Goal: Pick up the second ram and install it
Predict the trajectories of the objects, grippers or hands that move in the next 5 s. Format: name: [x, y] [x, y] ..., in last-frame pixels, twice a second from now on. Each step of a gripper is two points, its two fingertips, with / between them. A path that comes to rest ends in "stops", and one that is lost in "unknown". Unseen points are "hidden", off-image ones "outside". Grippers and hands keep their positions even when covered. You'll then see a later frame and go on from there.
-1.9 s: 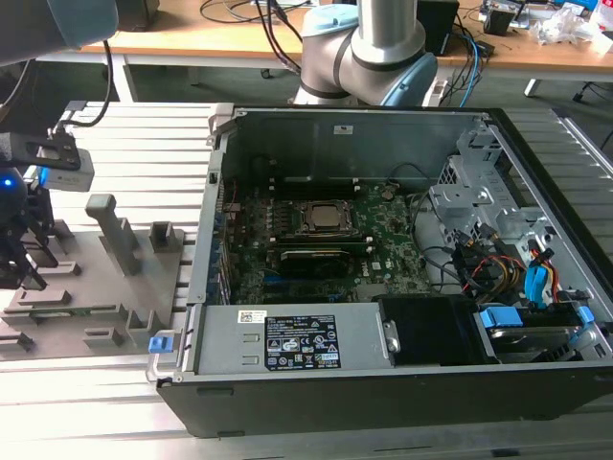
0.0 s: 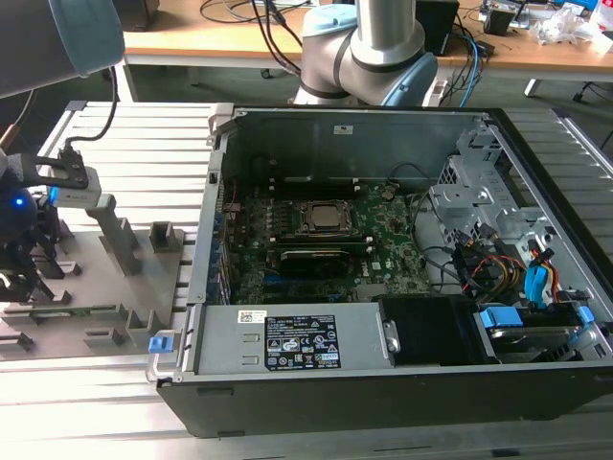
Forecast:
gripper: [50, 284]/[41, 303] [52, 286]/[43, 306] [54, 288]/[44, 307] [55, 289]/[46, 308] [56, 290]/[47, 309] [58, 293]/[49, 312] [60, 297]/[52, 316] [63, 306]/[55, 325] [64, 310]/[58, 329] [66, 312]/[60, 330] [64, 319]/[63, 322]

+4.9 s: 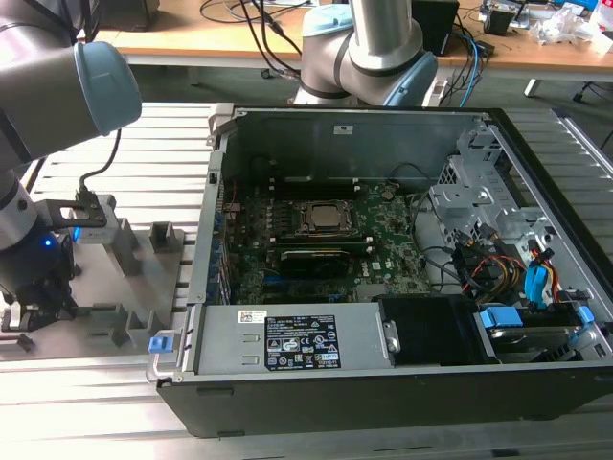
green RAM stick: [60, 312] [60, 312] [60, 312] [60, 312] [58, 309] [55, 305] [52, 300] [48, 295] [44, 291] [39, 285] [37, 281]
gripper: [64, 319]/[63, 323] [64, 319]/[63, 322] [64, 319]/[63, 322] [64, 319]/[63, 322] [60, 315]/[59, 318] [57, 311]/[56, 314] [52, 305]/[51, 308] [49, 301]/[48, 304] [46, 296]/[44, 299] [42, 291]/[40, 294] [38, 286]/[37, 290]

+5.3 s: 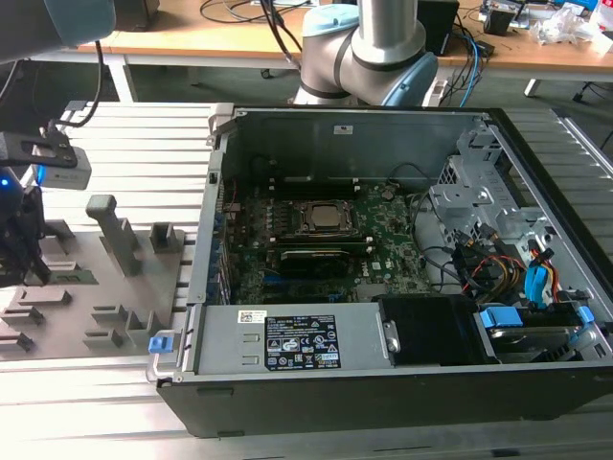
green RAM stick: [35, 278] [30, 272] [25, 266] [20, 259] [15, 251] [12, 246] [8, 240] [6, 233] [3, 226] [3, 210] [8, 199]
gripper: [36, 284]/[35, 287] [33, 279]/[31, 282] [28, 272]/[26, 275] [23, 265]/[21, 269] [18, 258]/[16, 261] [14, 253]/[12, 256] [10, 247]/[8, 250] [6, 241]/[4, 244] [0, 231]/outside [6, 216]/[5, 220] [13, 204]/[12, 207]

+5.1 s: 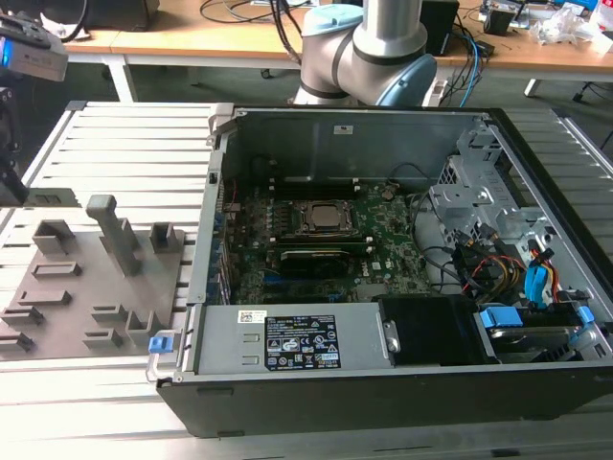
green RAM stick: [9, 197] [3, 180] [0, 163] [0, 146] [0, 131] [0, 118] [0, 94] [0, 62] stops
gripper: [13, 202]/[12, 205] [8, 186]/[7, 189] outside outside outside outside outside outside outside outside outside

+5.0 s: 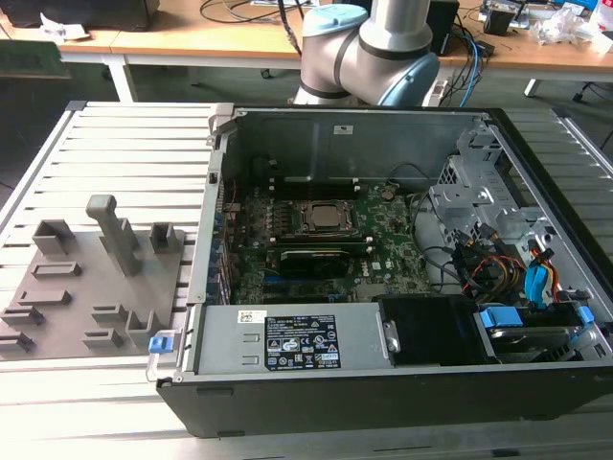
green RAM stick: [0, 57] [31, 76] [60, 91] [85, 102] [106, 109] [142, 119] [184, 130] [206, 132] [222, 133] [241, 133] [259, 130]
gripper: outside [38, 84]/[36, 87] [67, 98]/[66, 101] [95, 108]/[94, 111] [118, 115]/[117, 118] [152, 127]/[151, 130] [194, 133]/[194, 136] [214, 135]/[214, 138] [228, 136]/[228, 139] [246, 136]/[246, 138] [263, 133]/[263, 136]

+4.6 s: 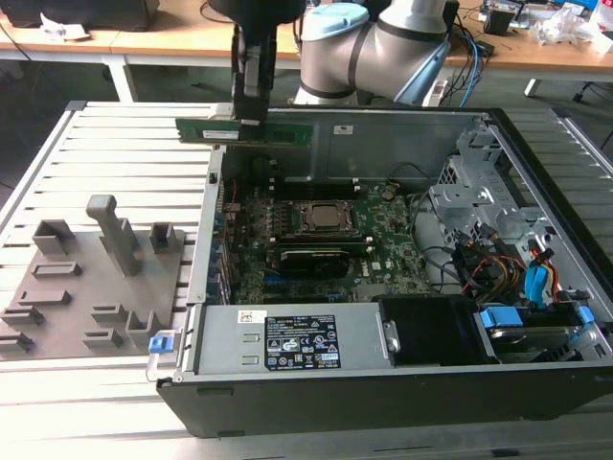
green RAM stick: [244, 132] [262, 130] [280, 128] [298, 126] [314, 128] [328, 133] [338, 140] [343, 149] [344, 152] stops
gripper: [249, 135]/[249, 138] [267, 132]/[267, 135] [284, 129]/[284, 131] [301, 127]/[301, 130] [316, 129]/[316, 131] [331, 132]/[331, 134] [340, 143]/[340, 145] [346, 151]/[346, 154] stops

